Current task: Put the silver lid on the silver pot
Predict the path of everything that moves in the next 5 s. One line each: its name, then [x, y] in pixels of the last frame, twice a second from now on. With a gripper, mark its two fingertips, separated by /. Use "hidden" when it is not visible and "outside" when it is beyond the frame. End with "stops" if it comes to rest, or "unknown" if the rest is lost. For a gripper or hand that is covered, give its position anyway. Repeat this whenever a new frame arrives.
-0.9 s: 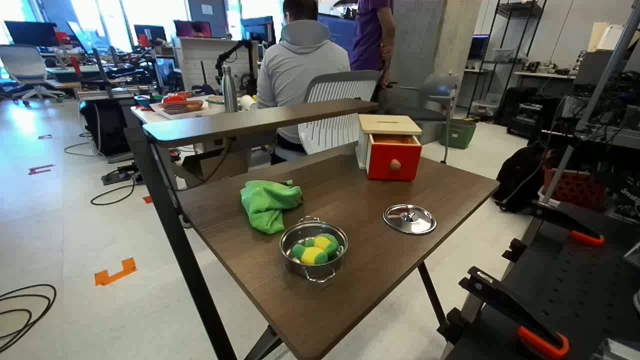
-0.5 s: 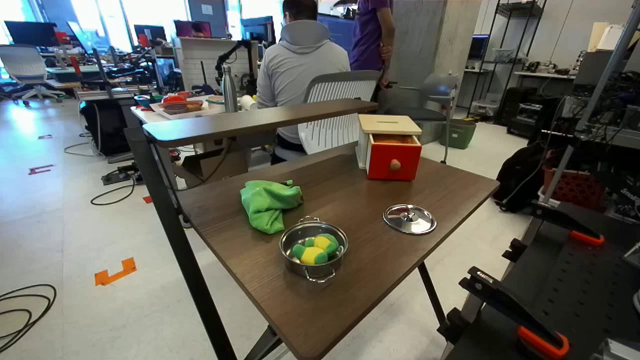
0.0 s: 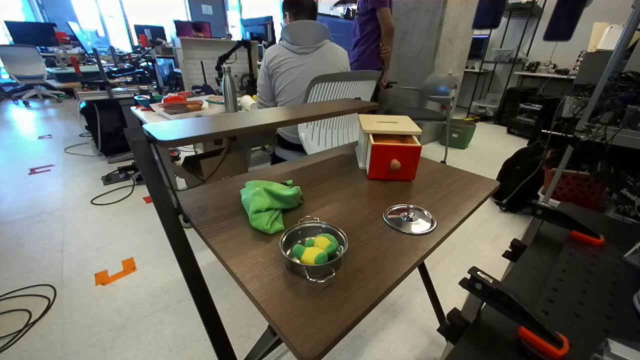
silver lid: [410, 219] [410, 219] [410, 219] [410, 219] [410, 219] [410, 219] [410, 219] [414, 218] [411, 219] [410, 216] [417, 196]
gripper: [554, 40]/[488, 31] [481, 103]/[423, 107] [453, 154]/[404, 164] [430, 191]/[386, 200] [423, 207]/[382, 217] [420, 206]/[380, 215] [425, 212]/[385, 219] [422, 213]/[393, 218] [410, 213]/[402, 214] [410, 211]/[402, 213] [419, 191]/[411, 193]

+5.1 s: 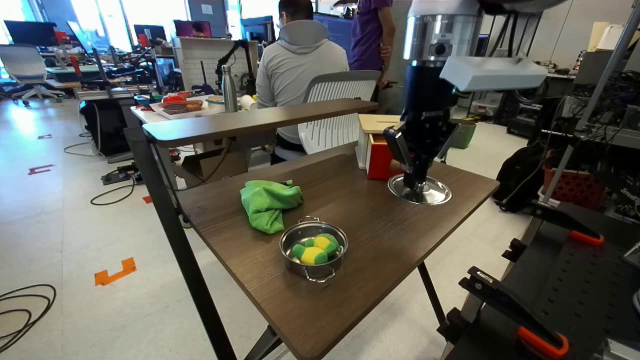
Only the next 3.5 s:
silver lid: [419, 189] [388, 186] [342, 204] [316, 229] [312, 239] [310, 238] [305, 242] [304, 242]
gripper: [418, 182]/[410, 185] [387, 175]/[379, 179] [339, 192]/[331, 198] [314, 218]/[305, 223] [311, 230]/[303, 236] [311, 226]/[301, 233] [325, 217]/[294, 241] [328, 200]/[286, 228]

